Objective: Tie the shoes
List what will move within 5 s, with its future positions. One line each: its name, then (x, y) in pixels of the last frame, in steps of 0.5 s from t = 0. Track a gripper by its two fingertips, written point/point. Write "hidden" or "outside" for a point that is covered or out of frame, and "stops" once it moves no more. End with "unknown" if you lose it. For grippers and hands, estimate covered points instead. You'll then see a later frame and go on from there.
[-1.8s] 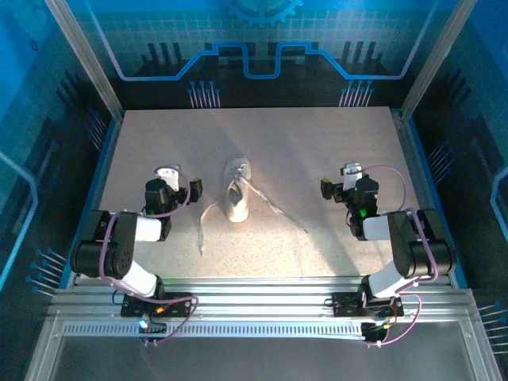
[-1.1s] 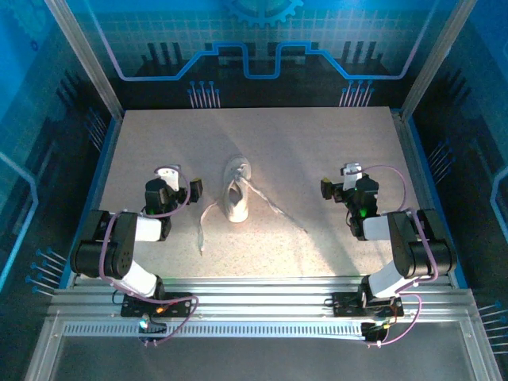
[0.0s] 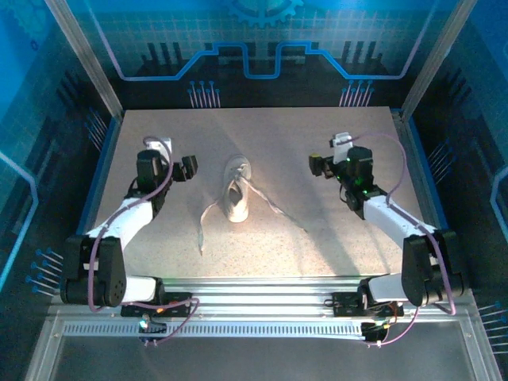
beige shoelace: (242, 202) (242, 202) (244, 197) (247, 185) (251, 172) (256, 168) (259, 170) (259, 176) (259, 180) stops
robot's left gripper: (170, 159)/(192, 158) (193, 211)/(214, 210) (197, 213)/(203, 213) (203, 181)/(203, 181) (227, 147)/(228, 147) (250, 149)/(251, 149) (258, 157)/(261, 156) (243, 155)/(254, 159) (241, 169)/(244, 177) (245, 171)/(246, 177) (244, 176)/(246, 185)
robot's right gripper: (314, 155)/(340, 149) (265, 205)/(283, 193) (277, 213)/(289, 207) (287, 206)/(287, 206) (277, 175)/(277, 175) (278, 163)/(278, 163) (275, 156)/(275, 156) (275, 159)/(275, 159) stops

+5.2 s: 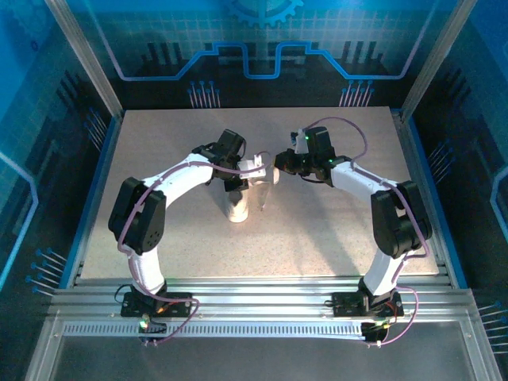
beige shoelace: (259, 182) (259, 182) (258, 181) (257, 180) (256, 179) (256, 179) (256, 179) (253, 177) (251, 175) stops
robot's left gripper: (244, 177)/(246, 185) (244, 180)/(244, 181) (244, 170)/(244, 171) (242, 169)/(243, 171) (241, 168)/(243, 174) (241, 179)/(241, 181) (242, 175)/(242, 175) (240, 163)/(240, 164) (238, 157)/(239, 157) stops
robot's right gripper: (274, 163)/(274, 163) (275, 164)/(275, 164) (273, 159)/(273, 159) (272, 160)/(272, 160) (272, 162)/(272, 162) (272, 162)/(272, 162) (272, 162)/(272, 162) (268, 160)/(268, 160) (255, 149)/(255, 149) (244, 150)/(244, 150) (236, 153)/(236, 153)

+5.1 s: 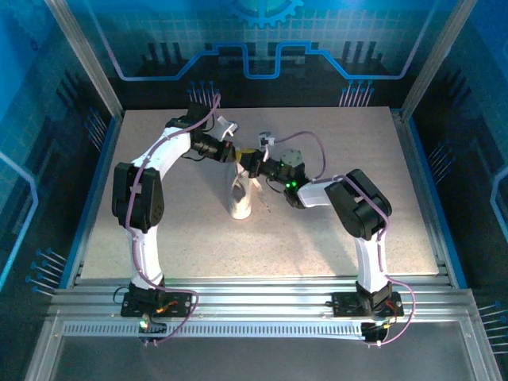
robot's left gripper: (237, 158)/(238, 158) (238, 158)/(238, 159) (237, 159)/(237, 159) (230, 154)/(235, 156) (226, 161)/(229, 163) (228, 165)/(231, 166) (229, 165)/(232, 167) (231, 167)/(234, 168) (229, 167)/(232, 169) (218, 170)/(223, 175) (218, 165)/(222, 173)
robot's right gripper: (237, 153)/(237, 153) (244, 143)/(244, 143) (240, 151)/(240, 151) (247, 162)/(247, 162) (251, 167)/(256, 164) (250, 170)/(255, 169) (245, 173)/(247, 174) (246, 173)/(246, 173) (241, 164)/(241, 164) (239, 172)/(239, 172) (235, 171)/(235, 171)

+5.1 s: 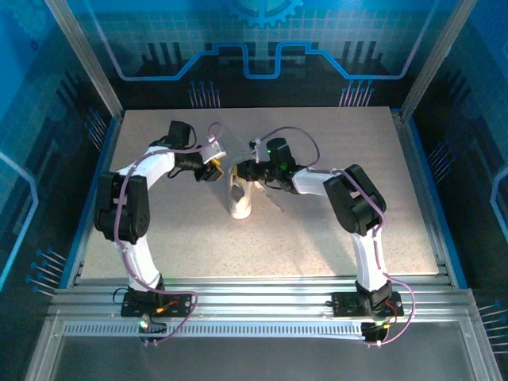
beige sneaker: (240, 186) (240, 186) (240, 186) (240, 186) (240, 186) (240, 186) (240, 186) (241, 186) (245, 186) (252, 195) (255, 198)
robot's left gripper: (219, 165)/(222, 173) (224, 168)/(227, 177) (228, 165)/(230, 174) (231, 171)/(231, 172) (228, 173)/(228, 174) (225, 171)/(226, 174) (227, 165)/(229, 174) (234, 165)/(235, 175) (239, 175)/(239, 176) (247, 191)/(247, 192) (235, 191)/(236, 191)
robot's right gripper: (234, 171)/(234, 171) (232, 169)/(232, 169) (232, 170)/(232, 170) (233, 171)/(235, 171) (258, 174)/(262, 173) (264, 195)/(274, 190) (272, 192)/(275, 190) (276, 192)/(276, 192) (273, 187)/(273, 187) (270, 186)/(270, 186) (268, 183)/(268, 183)

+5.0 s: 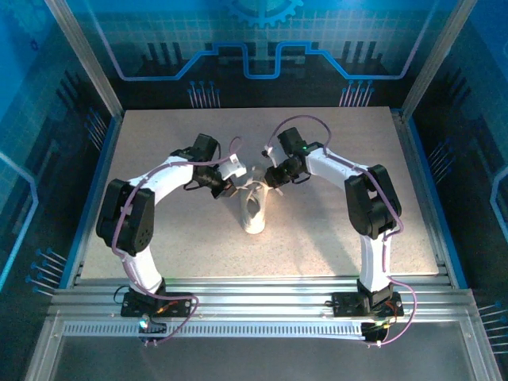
beige shoelace: (254, 185) (252, 182) (251, 179) (251, 184) (251, 190) (251, 194) (251, 195) (251, 196) (259, 197) stops
robot's left gripper: (235, 191)/(235, 191) (213, 189)/(213, 190) (192, 179)/(193, 180) (167, 181)/(167, 181) (159, 202)/(159, 202) (151, 206)/(152, 206) (150, 208)/(151, 208) (158, 212)/(159, 212) (151, 209)/(163, 210) (213, 193)/(223, 203) (215, 200)/(220, 210)
robot's right gripper: (268, 183)/(268, 183) (296, 169)/(296, 169) (309, 174)/(309, 174) (321, 182)/(321, 182) (330, 196)/(330, 196) (330, 202)/(330, 202) (328, 203)/(328, 203) (321, 204)/(321, 204) (313, 197)/(324, 196) (286, 194)/(296, 190) (283, 191)/(293, 188)

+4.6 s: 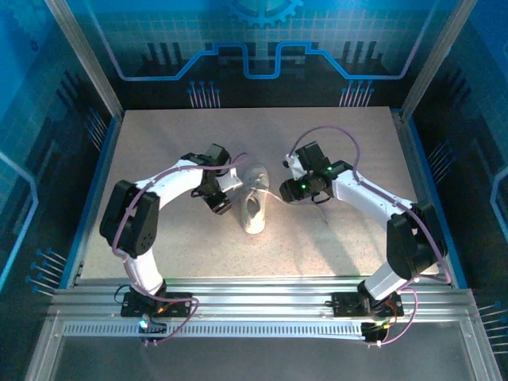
robot's left gripper: (214, 197)/(223, 209) (216, 200)/(219, 208) (218, 186)/(219, 187) (230, 176)/(230, 177) (226, 172)/(227, 172) (224, 167)/(224, 167) (218, 181)/(224, 186) (229, 172)/(234, 179) (244, 175)/(248, 181) (246, 175)/(247, 175) (249, 172)/(250, 172)
robot's right gripper: (285, 193)/(295, 189) (283, 191)/(293, 187) (278, 184)/(285, 181) (251, 183)/(259, 176) (238, 186)/(244, 180) (236, 183)/(239, 181) (239, 177)/(239, 177) (243, 177)/(243, 177) (249, 174)/(249, 174) (250, 176)/(251, 175) (291, 170)/(304, 168)

